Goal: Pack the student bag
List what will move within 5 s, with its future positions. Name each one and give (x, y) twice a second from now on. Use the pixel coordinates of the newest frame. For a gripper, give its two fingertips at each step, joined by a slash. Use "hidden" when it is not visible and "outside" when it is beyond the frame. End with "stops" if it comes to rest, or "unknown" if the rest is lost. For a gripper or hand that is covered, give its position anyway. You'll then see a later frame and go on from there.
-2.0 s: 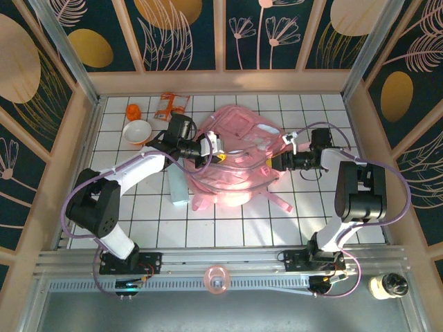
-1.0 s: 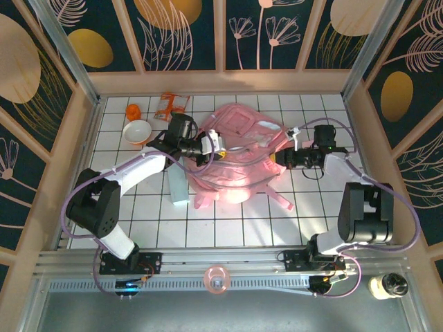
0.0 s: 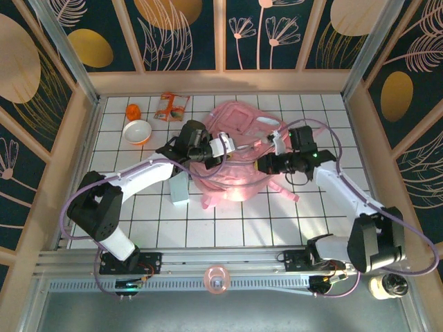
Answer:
robot's left gripper: (230, 151)/(230, 151) (233, 151)/(233, 151) (233, 151)/(233, 151) (235, 151)/(236, 152) (241, 141)/(241, 141) (241, 147)/(241, 147) (236, 151)/(236, 151) (237, 154)/(237, 154) (238, 156)/(238, 157) (234, 154)/(234, 154) (211, 145)/(220, 152)
robot's right gripper: (255, 166)/(255, 166) (250, 171)/(253, 171) (258, 165)/(258, 165) (262, 157)/(262, 157) (261, 157)/(261, 157) (252, 165)/(252, 165) (259, 158)/(267, 162) (259, 157)/(264, 165) (256, 151)/(260, 160) (257, 159)/(257, 159) (248, 163)/(248, 163)

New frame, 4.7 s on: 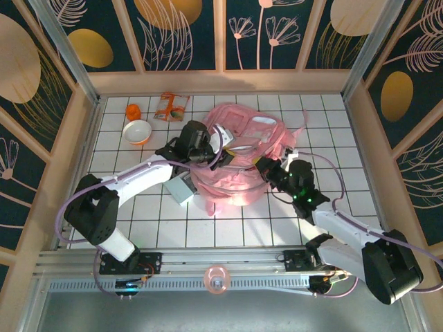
pink backpack: (237, 154) (237, 154) (237, 154) (237, 154) (237, 154) (237, 155) (243, 157) (251, 159) (253, 160) (257, 163) (260, 163)
robot's left gripper: (229, 147)/(233, 154) (214, 162)/(222, 167) (220, 178)/(229, 182) (226, 177)/(232, 180) (229, 178)/(229, 178) (231, 179)/(232, 179) (220, 177)/(220, 177) (224, 179)/(224, 179) (221, 176)/(221, 176) (226, 179)/(226, 179) (224, 175)/(224, 175)
robot's right gripper: (254, 161)/(254, 161) (244, 162)/(244, 162) (243, 162)/(243, 162) (243, 163)/(243, 163) (247, 164)/(247, 164) (237, 163)/(240, 168) (259, 162)/(259, 162) (247, 164)/(250, 171) (257, 160)/(257, 160) (253, 159)/(257, 167) (256, 158)/(256, 159)

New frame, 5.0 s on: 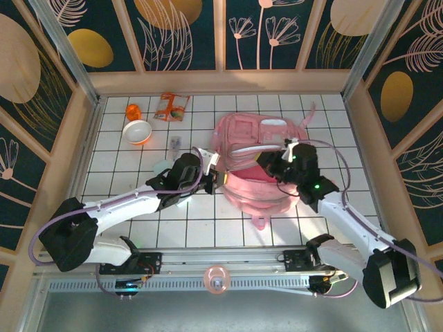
robot's left gripper: (224, 175)/(224, 175) (224, 172)/(225, 172) (218, 166)/(219, 166) (217, 148)/(217, 148) (199, 140)/(211, 141) (176, 152)/(191, 149) (166, 147)/(182, 146) (167, 149)/(182, 150) (171, 153)/(184, 153) stops
robot's right gripper: (256, 158)/(257, 158) (248, 161)/(252, 166) (248, 157)/(249, 157) (256, 150)/(256, 151) (254, 144)/(255, 145) (251, 146)/(253, 147) (247, 148)/(248, 150) (242, 148)/(244, 149) stops

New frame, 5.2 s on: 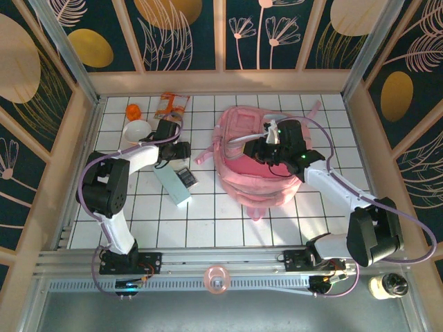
small clear plastic case: hidden hidden (176, 151) (177, 150) (197, 134) (224, 147) (248, 158) stops
robot's left gripper: (172, 152)/(186, 151) (170, 152)/(183, 150) (171, 153)/(184, 151) (174, 151)/(182, 150) (190, 137)/(197, 138) (219, 168)/(223, 175) (238, 155)/(243, 162) (237, 148)/(253, 162) (229, 146)/(249, 155) (187, 145)/(210, 145) (160, 187)/(182, 177)
robot's right gripper: (242, 150)/(243, 151) (242, 149)/(243, 150) (242, 148)/(243, 149) (242, 149)/(244, 150) (244, 142)/(246, 143) (244, 135)/(245, 136) (244, 134)/(245, 136) (245, 130)/(247, 131) (244, 132)/(245, 134) (242, 134)/(244, 136) (240, 142)/(242, 143)

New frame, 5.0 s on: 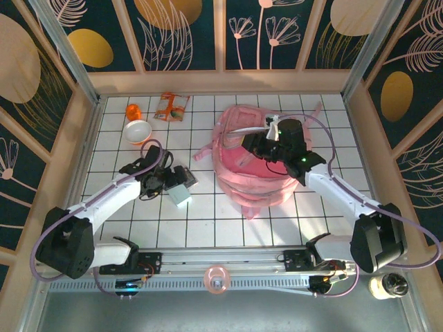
light blue pencil box: (172, 184) (172, 184) (172, 184) (168, 185) (176, 170) (213, 165) (229, 168) (234, 178) (239, 178) (243, 175) (244, 174)
robot's left gripper: (160, 187)/(182, 178) (159, 194)/(180, 184) (161, 190)/(180, 181) (160, 193)/(175, 186) (166, 179)/(177, 173) (211, 175)/(221, 171) (226, 177)/(236, 170) (228, 189)/(237, 183) (240, 182)/(250, 176) stops
robot's right gripper: (241, 142)/(242, 143) (243, 143)/(245, 144) (242, 143)/(244, 144) (243, 142)/(245, 143) (244, 141)/(246, 142) (247, 133)/(249, 134) (247, 130)/(249, 132) (248, 123)/(249, 124) (247, 125)/(253, 128) (260, 143)/(274, 136) (260, 154)/(275, 142)

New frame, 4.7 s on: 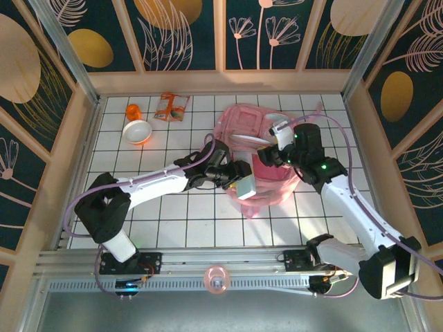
pink backpack: (259, 155) (259, 154) (259, 154) (255, 154) (255, 154) (253, 157) (252, 157) (239, 158) (236, 158) (235, 158) (238, 162)
light blue pencil box: (244, 174) (243, 174) (244, 173) (250, 150) (251, 136) hidden hidden hidden hidden hidden hidden
small clear plastic case: hidden hidden hidden hidden (249, 152) (244, 161) hidden hidden hidden hidden hidden
robot's left gripper: (240, 180)/(249, 174) (239, 179)/(248, 173) (239, 178)/(249, 171) (244, 158)/(257, 148) (224, 163)/(238, 156) (199, 128)/(214, 121) (214, 146)/(224, 143) (213, 177)/(222, 175) (192, 155)/(205, 150) (188, 157)/(199, 150) (185, 151)/(197, 148)
robot's right gripper: (260, 149)/(274, 141) (260, 157)/(275, 143) (262, 158)/(271, 149) (264, 140)/(264, 140) (266, 137)/(266, 137) (256, 151)/(269, 144) (273, 174)/(286, 181) (267, 167)/(279, 172) (259, 150)/(275, 144) (244, 185)/(252, 172) (253, 165)/(253, 165)

